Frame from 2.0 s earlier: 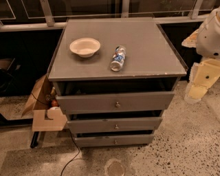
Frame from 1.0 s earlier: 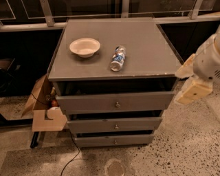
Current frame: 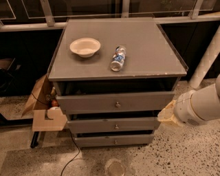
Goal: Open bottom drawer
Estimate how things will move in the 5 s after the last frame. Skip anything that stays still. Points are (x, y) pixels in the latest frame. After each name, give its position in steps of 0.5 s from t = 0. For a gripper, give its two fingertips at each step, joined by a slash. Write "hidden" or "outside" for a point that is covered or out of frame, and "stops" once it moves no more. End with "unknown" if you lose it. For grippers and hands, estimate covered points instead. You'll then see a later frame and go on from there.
robot gripper: (158, 116)/(158, 120) (158, 121)/(158, 124) (154, 133)/(154, 136) (147, 141)/(147, 144) (143, 145)/(143, 148) (142, 148)/(142, 151) (142, 149)/(142, 153) (142, 150)/(142, 154) (141, 152)/(142, 155) (141, 149)/(141, 159) (144, 140)/(140, 171)

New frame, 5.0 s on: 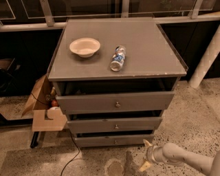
robot gripper: (144, 140)/(140, 171) (144, 140)/(140, 170) (143, 138)/(139, 168) (140, 136)/(137, 165) (136, 133)/(134, 161) (134, 132)/(132, 158) (133, 132)/(130, 156) (133, 132)/(130, 156) (133, 133)/(130, 155) (133, 133)/(131, 155) (134, 133)/(132, 156)

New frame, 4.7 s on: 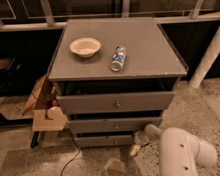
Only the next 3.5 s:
gray drawer with metal knob: (114, 139) (114, 140) (114, 141) (114, 142) (114, 143) (114, 144) (114, 144) (114, 148)
robot gripper: (133, 133)/(131, 155) (134, 133)/(132, 156) (134, 134)/(133, 158) (135, 135)/(134, 160) (135, 135)/(134, 161) (136, 137)/(136, 162) (137, 139)/(137, 164) (139, 143)/(139, 168)

